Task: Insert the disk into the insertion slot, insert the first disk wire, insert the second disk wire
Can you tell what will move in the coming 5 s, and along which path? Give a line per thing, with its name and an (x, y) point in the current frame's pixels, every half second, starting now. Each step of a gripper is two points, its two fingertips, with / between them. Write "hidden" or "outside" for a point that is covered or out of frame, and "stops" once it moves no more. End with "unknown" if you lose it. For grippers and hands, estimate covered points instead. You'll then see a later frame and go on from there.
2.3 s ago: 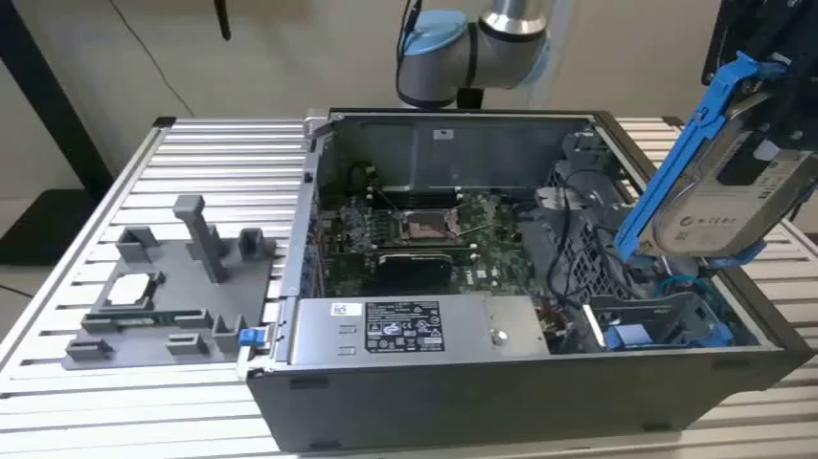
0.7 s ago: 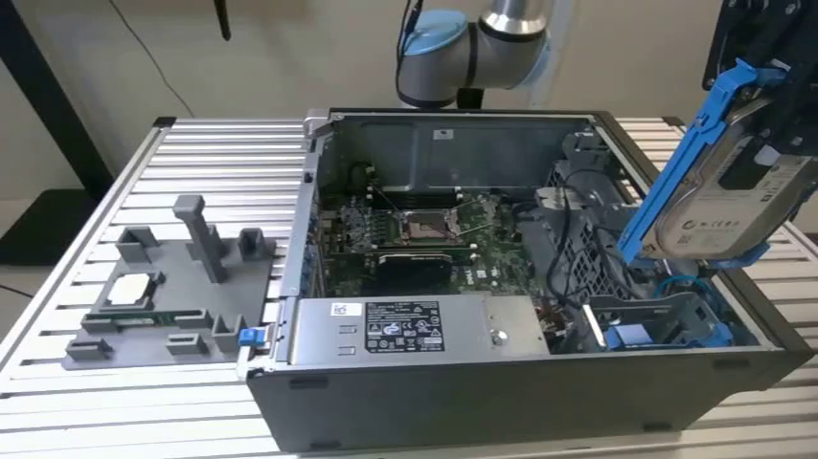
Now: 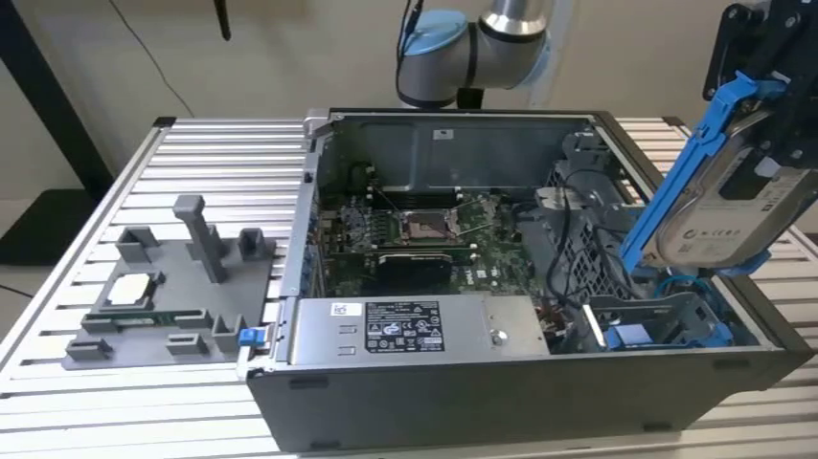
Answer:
hard disk in blue caddy: (744, 184) (744, 187) (743, 191) (743, 194) (732, 205) (727, 210) (724, 214) (721, 218) (719, 222) stops
gripper: (724, 184)/(724, 184) (724, 188)/(724, 188) (724, 188)/(724, 188) (721, 193)/(721, 193) (713, 204)/(713, 204) (708, 211)/(708, 211) (708, 212)/(708, 212) (706, 214)/(706, 214) (703, 220)/(703, 220) stops

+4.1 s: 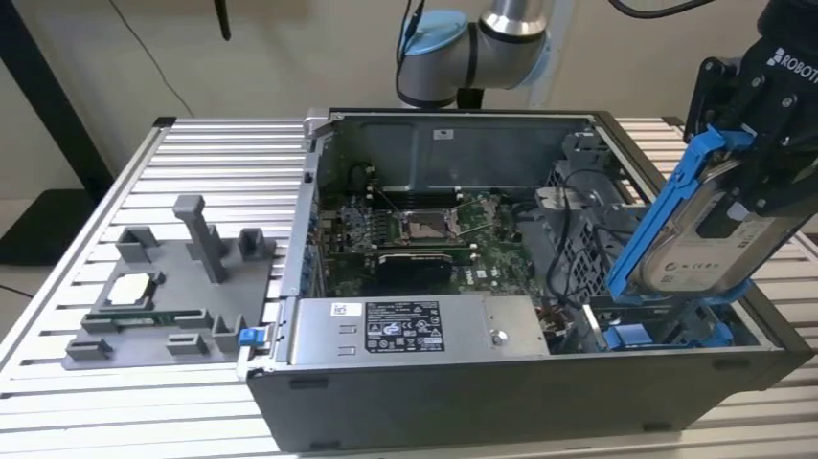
hard disk in blue caddy: (718, 223) (717, 224) (717, 225) (716, 226) (709, 233) (703, 240) (698, 245) (693, 250) (690, 252) (687, 254) (685, 258)
gripper: (702, 221)/(702, 221) (702, 221)/(702, 221) (702, 221)/(702, 221) (700, 224)/(700, 224) (696, 231)/(696, 231) (691, 239)/(691, 239) (685, 246)/(685, 246) (682, 250)/(682, 250) stops

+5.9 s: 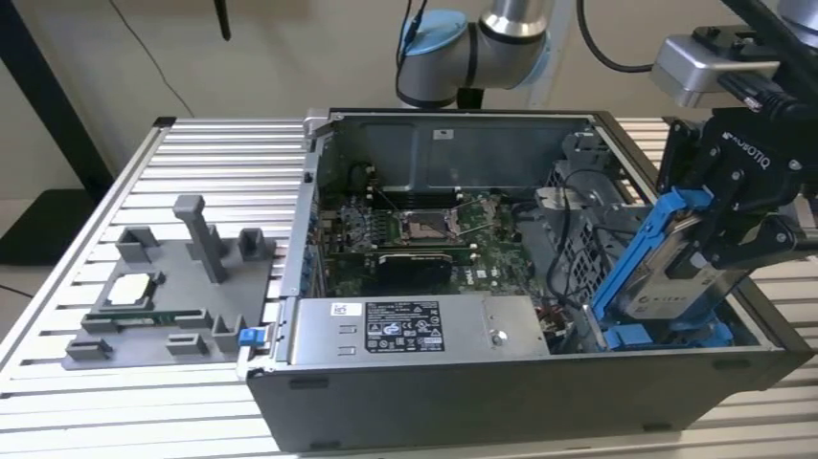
hard disk in blue caddy: (681, 264) (676, 270) (669, 280) (660, 296) (641, 327) (634, 339) stops
gripper: (672, 261)/(672, 261) (667, 269)/(667, 269) (662, 275)/(662, 275) (646, 229)/(698, 308) (646, 227)/(698, 306) (646, 216)/(696, 296) (644, 204)/(690, 285) (642, 198)/(686, 279) (641, 200)/(687, 281) (642, 197)/(689, 278) (645, 193)/(690, 274)

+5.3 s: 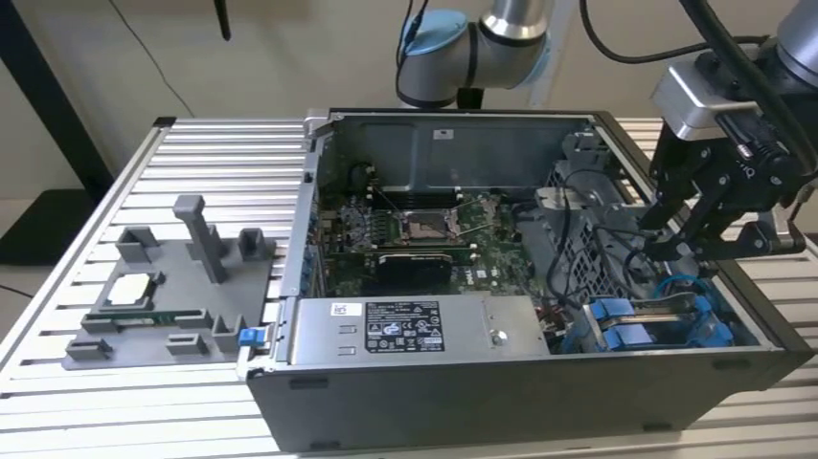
gripper: (644, 195)/(690, 275) (643, 197)/(688, 278) (643, 196)/(689, 277) (644, 195)/(690, 276) (657, 241)/(657, 241) (657, 241)/(657, 241) (660, 246)/(660, 246) (664, 253)/(664, 253) (669, 257)/(669, 257) (672, 261)/(672, 261) (673, 265)/(673, 265)

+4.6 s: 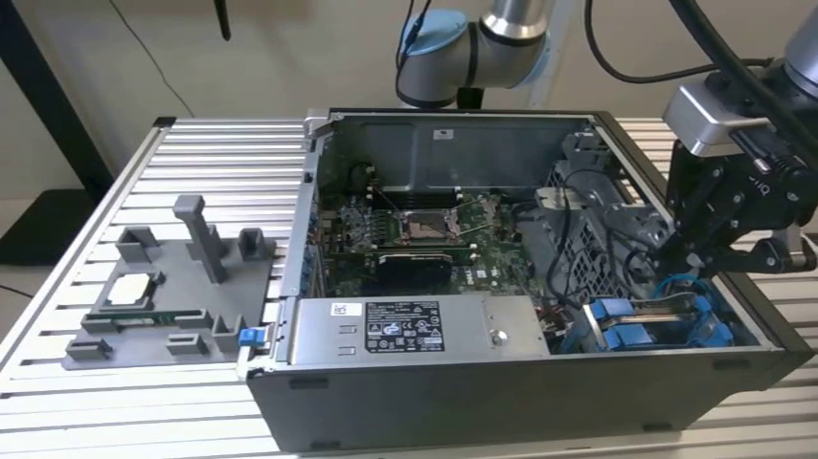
gripper: (672, 262)/(672, 262) (673, 265)/(673, 265) (682, 269)/(682, 269) (687, 275)/(687, 275) (686, 280)/(686, 280) (683, 285)/(683, 285) (681, 286)/(681, 286) stops

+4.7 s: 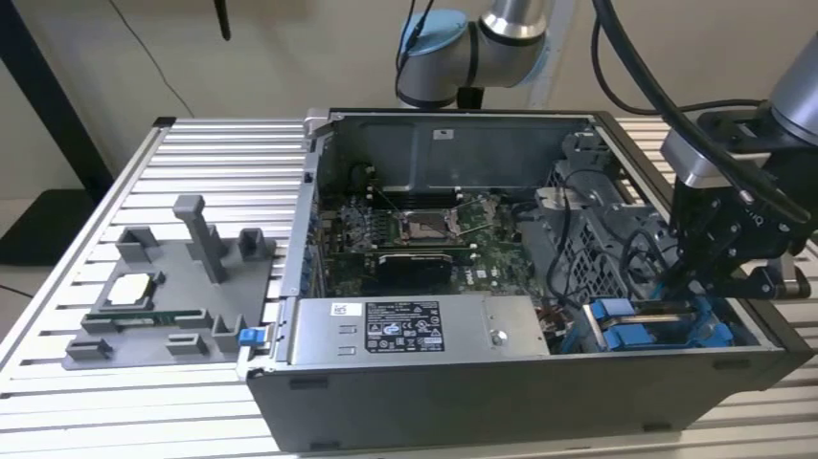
gripper: (677, 289)/(677, 289) (676, 289)/(676, 289) (676, 289)/(676, 289) (675, 289)/(675, 289) (676, 290)/(676, 290) (676, 291)/(676, 291) (676, 291)/(676, 291) (675, 292)/(675, 292) (675, 293)/(675, 293) (673, 296)/(673, 296) (657, 255)/(704, 331)

